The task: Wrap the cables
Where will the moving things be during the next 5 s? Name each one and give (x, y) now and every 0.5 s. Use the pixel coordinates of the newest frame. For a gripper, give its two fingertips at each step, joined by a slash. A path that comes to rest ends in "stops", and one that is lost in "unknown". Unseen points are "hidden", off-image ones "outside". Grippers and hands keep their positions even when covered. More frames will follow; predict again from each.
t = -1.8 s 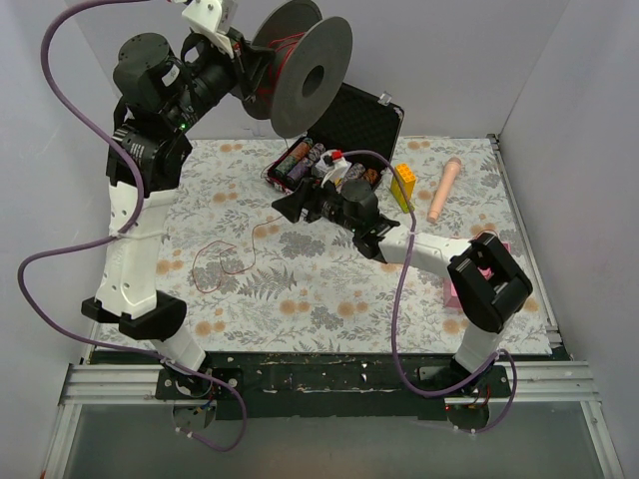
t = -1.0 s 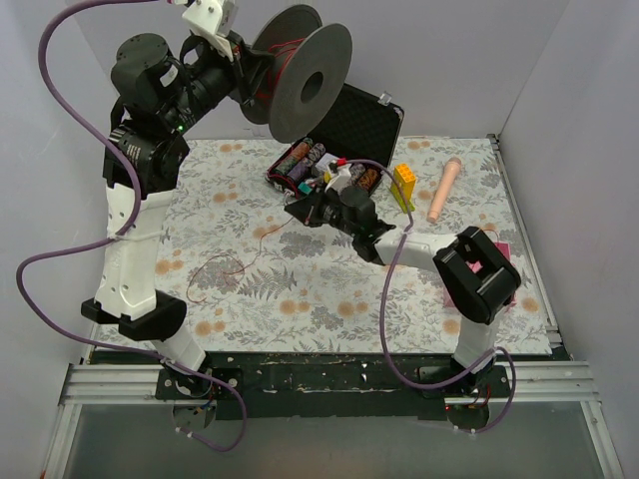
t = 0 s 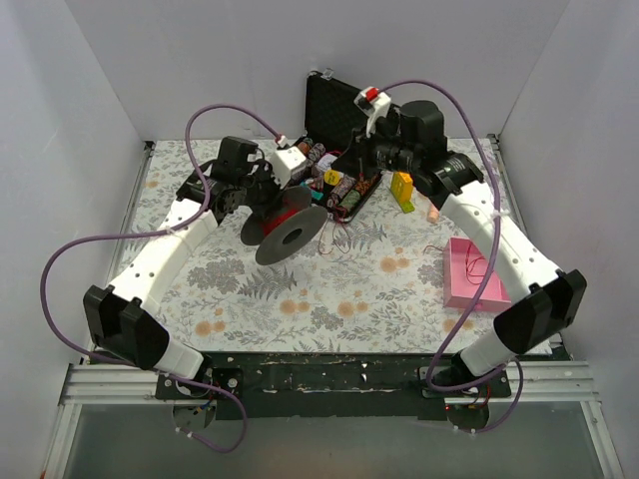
dark grey cable spool: (285, 224) (294, 161) (297, 113) (295, 90) (293, 94) (290, 131) (288, 167) (297, 221) (298, 154) (299, 81) (306, 68)
thin red wire: (310, 215) (282, 208) (277, 182) (283, 163) (290, 158) (299, 171) (308, 184) (310, 211) (296, 176) (289, 129) (296, 116)
robot's left gripper: (281, 204)/(283, 205) (278, 145)/(280, 146) (277, 90)/(279, 91) (268, 57)/(271, 58) (266, 47)/(269, 48) (270, 47)/(273, 49) (278, 135)/(279, 137) (284, 208)/(285, 210) (290, 161)/(292, 162) (271, 71)/(274, 72) (264, 28)/(267, 29)
robot's right gripper: (331, 165)/(331, 165) (262, 213)/(262, 213) (258, 240)/(261, 233) (291, 240)/(300, 220) (291, 237)/(302, 214) (302, 215)/(302, 214) (369, 178)/(369, 178) (346, 169)/(346, 169) (288, 195)/(288, 195) (282, 230)/(289, 207) (330, 229)/(342, 200)

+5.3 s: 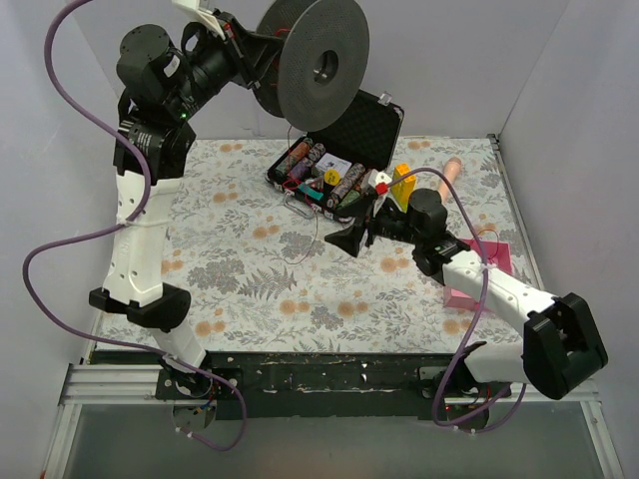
dark grey cable spool: (312, 60) (315, 63) (314, 80) (300, 218) (293, 202) (289, 154) (286, 113) (288, 90) (293, 101) (285, 150) (287, 202)
thin red wire: (301, 108) (307, 106) (316, 112) (313, 210) (301, 196) (288, 160) (279, 139) (284, 107) (290, 111) (289, 151) (290, 200)
robot's left gripper: (280, 38)/(282, 38) (283, 39)/(285, 40) (285, 46)/(287, 47) (291, 196)/(292, 198) (286, 217)/(288, 218) (268, 156)/(270, 157) (257, 110)/(259, 110) (257, 80)/(259, 80) (264, 71)/(266, 72) (272, 106)/(273, 108) (279, 203)/(280, 206)
robot's right gripper: (324, 236)/(336, 211) (320, 239)/(334, 217) (334, 220)/(334, 220) (430, 160)/(430, 160) (328, 125)/(328, 125) (270, 175)/(270, 175) (268, 198)/(268, 198) (277, 210)/(282, 204) (295, 218)/(301, 205) (329, 200)/(329, 200) (340, 196)/(340, 196)

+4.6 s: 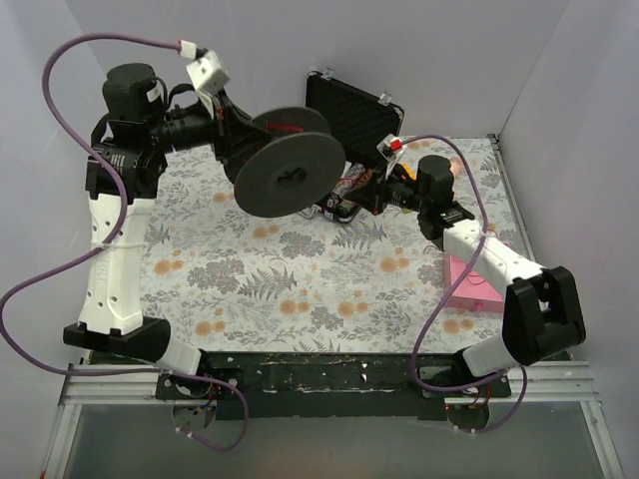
dark grey cable spool: (284, 161) (288, 212) (300, 204) (300, 175) (306, 158) (288, 168) (265, 209) (261, 243) (264, 249) stops
thin red wire: (289, 160) (291, 209) (299, 202) (298, 174) (303, 158) (285, 168) (263, 209) (259, 243) (263, 249) stops
robot's left gripper: (270, 131)/(272, 133) (284, 213)/(284, 215) (285, 190)/(287, 192) (287, 167)/(289, 168) (283, 144)/(285, 144) (269, 151)/(270, 151) (233, 199)/(234, 198) (240, 239)/(241, 238) (219, 244)/(232, 239) (183, 235)/(205, 235) (203, 209)/(235, 219)
robot's right gripper: (343, 195)/(343, 195) (336, 202)/(336, 202) (310, 194)/(310, 194) (279, 185)/(281, 185) (291, 222)/(291, 222) (307, 232)/(311, 226) (340, 240)/(347, 233) (342, 247)/(350, 240) (340, 245)/(348, 237) (343, 243)/(353, 234) (403, 237)/(424, 234)

